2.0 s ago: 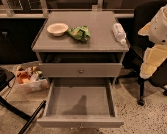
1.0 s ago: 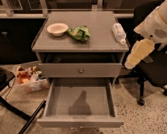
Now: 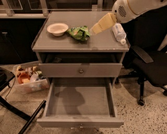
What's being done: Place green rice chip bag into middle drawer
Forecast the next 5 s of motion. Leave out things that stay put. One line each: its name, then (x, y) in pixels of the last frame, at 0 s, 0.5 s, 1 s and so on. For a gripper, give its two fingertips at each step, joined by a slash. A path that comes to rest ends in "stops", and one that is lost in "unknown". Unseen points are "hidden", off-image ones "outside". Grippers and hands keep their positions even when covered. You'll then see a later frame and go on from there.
robot gripper: (91, 32)/(113, 13) (89, 32)/(111, 13) (84, 31)/(104, 16) (77, 28)/(98, 17) (72, 26)/(94, 18) (69, 25)/(93, 19) (64, 26)/(92, 21) (63, 29)/(91, 25) (63, 33)/(89, 29) (65, 36)/(90, 33) (70, 39)/(88, 34)

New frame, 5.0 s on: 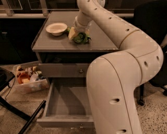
green rice chip bag: (79, 35) (79, 35) (84, 35) (90, 36) (92, 37) (91, 38) (91, 40) (90, 40) (87, 43) (79, 63) (72, 83)
robot gripper: (70, 39)/(88, 34) (73, 39)/(87, 34) (80, 38)/(92, 33) (86, 38)/(98, 34) (88, 40)/(99, 35) (89, 42)/(97, 38) (89, 44)/(95, 40) (88, 46)/(94, 41) (85, 49)/(91, 44) (80, 69)/(86, 65) (75, 90)/(80, 85)

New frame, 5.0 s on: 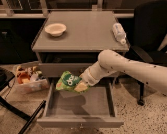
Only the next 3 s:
green rice chip bag: (72, 83) (73, 84) (75, 87) (78, 91) (81, 94) (81, 95) (81, 97)
robot gripper: (75, 90)/(80, 85) (76, 90)/(81, 86) (77, 93)/(82, 88) (80, 96)/(85, 92) (82, 98)/(86, 94) (83, 100)/(88, 96) (82, 103)/(93, 96)

